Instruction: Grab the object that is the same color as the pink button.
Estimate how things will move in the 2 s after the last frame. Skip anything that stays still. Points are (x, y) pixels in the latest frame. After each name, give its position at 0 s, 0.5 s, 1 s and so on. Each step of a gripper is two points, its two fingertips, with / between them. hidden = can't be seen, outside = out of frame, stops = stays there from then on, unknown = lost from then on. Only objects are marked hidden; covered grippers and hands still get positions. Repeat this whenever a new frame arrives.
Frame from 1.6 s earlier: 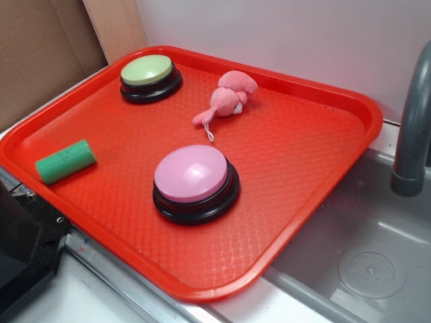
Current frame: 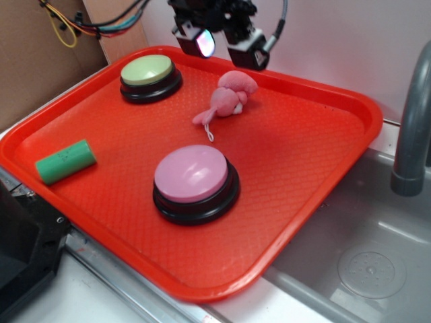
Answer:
pink plush bunny: (228, 98) (226, 97) (223, 97) (203, 61) (172, 1)
robot's right gripper: (216, 69)/(259, 77) (224, 102)/(265, 112) (223, 111)/(253, 119) (215, 97)/(237, 103) (179, 12)/(202, 17)

